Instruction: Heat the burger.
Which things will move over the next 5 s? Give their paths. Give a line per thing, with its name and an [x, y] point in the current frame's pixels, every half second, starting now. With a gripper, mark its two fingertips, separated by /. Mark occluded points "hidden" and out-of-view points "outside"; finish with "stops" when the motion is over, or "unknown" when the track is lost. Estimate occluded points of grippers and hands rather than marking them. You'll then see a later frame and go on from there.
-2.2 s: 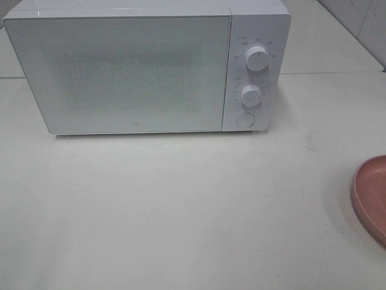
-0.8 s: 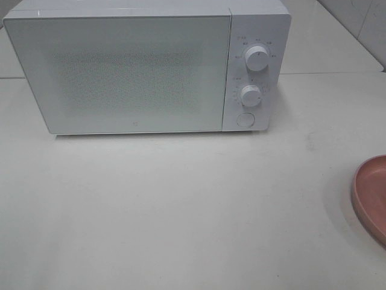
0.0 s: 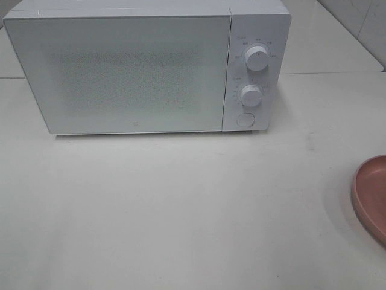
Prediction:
black robot gripper: outside outside outside [361, 97]/[367, 97] [314, 115]/[320, 116] [267, 134]/[274, 135] [253, 131]/[259, 132] [262, 132]/[266, 136] [268, 136]/[270, 142] [267, 138]/[268, 144] [257, 132]/[258, 139]

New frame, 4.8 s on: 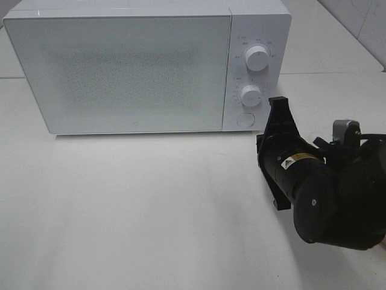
white microwave door: [125, 75] [125, 75] [125, 75] [125, 75] [125, 75] [125, 75] [125, 75] [119, 92] [100, 116] [80, 129] [59, 142]
black robot gripper: [259, 137]/[261, 144] [254, 127]/[255, 133] [246, 122]/[246, 128] [242, 122]/[242, 127] [244, 118]/[245, 123] [243, 116]/[244, 122] [243, 115]/[244, 121] [243, 116]/[243, 122] [243, 117]/[243, 123] [243, 118]/[244, 124] [243, 119]/[245, 126]

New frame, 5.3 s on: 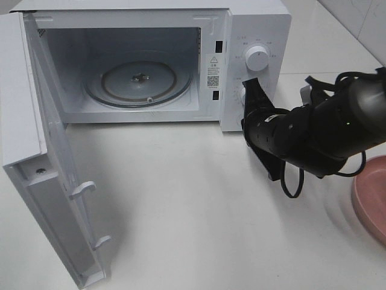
black robot gripper: [244, 120]/[246, 127] [256, 127]/[254, 148] [277, 134]/[270, 167] [333, 142]/[318, 186] [362, 167]/[344, 207] [353, 176]/[335, 214] [359, 189]/[329, 221] [368, 206]/[326, 228] [366, 217]/[339, 228] [362, 217]/[356, 222] [371, 211]/[365, 217]

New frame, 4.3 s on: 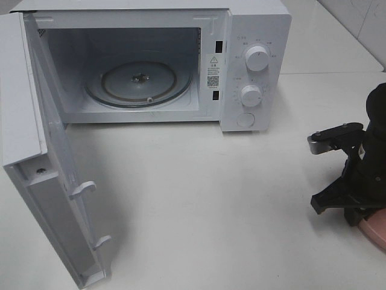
pink plate: [385, 210] hidden hidden hidden hidden [380, 184] [362, 186] [331, 187] [296, 178] [260, 167] [235, 159]
burger: hidden hidden hidden hidden hidden hidden hidden [338, 147] [293, 144] [250, 133] [222, 127]
black robot gripper: [359, 219]/[352, 224] [368, 214]/[361, 219] [377, 208]/[370, 215] [382, 206]/[375, 212] [376, 209]/[369, 216] [367, 210]/[362, 218] [349, 206]/[347, 215] [329, 193]/[328, 203] [304, 163]/[303, 176] [270, 152]/[270, 166] [248, 144]/[249, 157]

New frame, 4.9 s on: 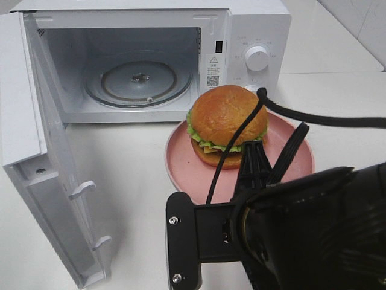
pink plate: [239, 159] [216, 158] [194, 157] [177, 154] [168, 149] [160, 144] [148, 130] [138, 117] [136, 108] [135, 93] [131, 79]
burger: [227, 127] [202, 127] [177, 128] [159, 126] [152, 120] [145, 116] [135, 104] [127, 93] [125, 86] [126, 70] [125, 53]
black robot gripper: [252, 146]/[253, 159] [234, 139]/[235, 151] [215, 132]/[217, 144] [204, 125]/[206, 136] [204, 119]/[205, 130] [196, 113]/[198, 124] [180, 101]/[182, 112] [166, 88]/[168, 98] [159, 78]/[161, 88] [155, 65]/[157, 75] [150, 54]/[151, 63]

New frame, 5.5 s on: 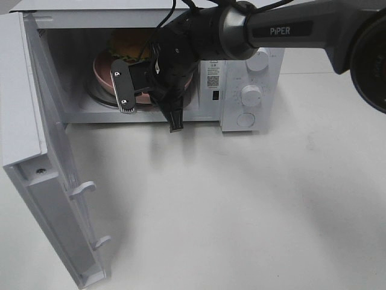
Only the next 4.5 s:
burger: [134, 50] [131, 53] [130, 55] [129, 57] stops
black robot gripper: [156, 51]/[158, 60] [153, 53]/[154, 63] [156, 50]/[157, 86] [159, 47]/[160, 109] [173, 45]/[168, 126] [204, 44]/[184, 136] [247, 45]/[203, 142] [318, 56]/[240, 153] [373, 70]/[304, 173] [385, 88]/[356, 195]

